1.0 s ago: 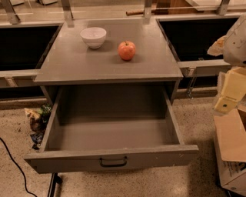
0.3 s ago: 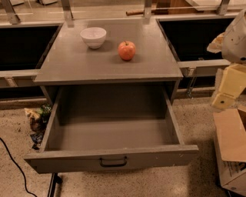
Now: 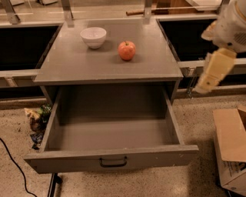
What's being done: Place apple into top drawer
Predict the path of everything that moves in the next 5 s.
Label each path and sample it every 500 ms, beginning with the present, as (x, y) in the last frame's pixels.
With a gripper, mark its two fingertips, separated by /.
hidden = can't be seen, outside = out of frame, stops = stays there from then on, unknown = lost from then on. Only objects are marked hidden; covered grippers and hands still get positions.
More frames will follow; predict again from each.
red apple: (127, 50) (127, 50) (127, 50) (127, 50) (127, 50) (127, 50) (127, 50) (127, 50) (125, 52) (128, 49) (133, 45)
robot gripper with yellow fingers: (200, 90)/(203, 37) (182, 70)/(192, 24) (170, 62)/(185, 22) (157, 59)/(173, 25) (143, 58)/(161, 28) (129, 58)/(149, 33) (121, 58)/(141, 35) (117, 58)/(137, 37) (117, 55)/(124, 45) (119, 53)/(127, 42) (124, 51)/(133, 37)

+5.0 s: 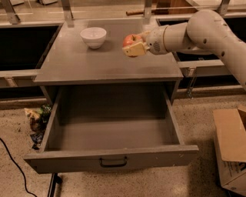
red apple: (133, 45) (130, 49) (121, 61) (113, 78) (110, 93) (111, 109) (113, 120) (113, 123) (113, 124) (114, 124) (115, 124)
robot gripper with yellow fingers: (124, 51)/(133, 37) (122, 56)/(131, 41) (113, 70)/(121, 52) (106, 87)/(113, 68) (103, 103)/(109, 84) (105, 118)/(110, 100) (106, 129)/(111, 112) (107, 132)/(112, 115) (107, 132)/(112, 116) (108, 133)/(115, 114) (112, 136)/(122, 109)

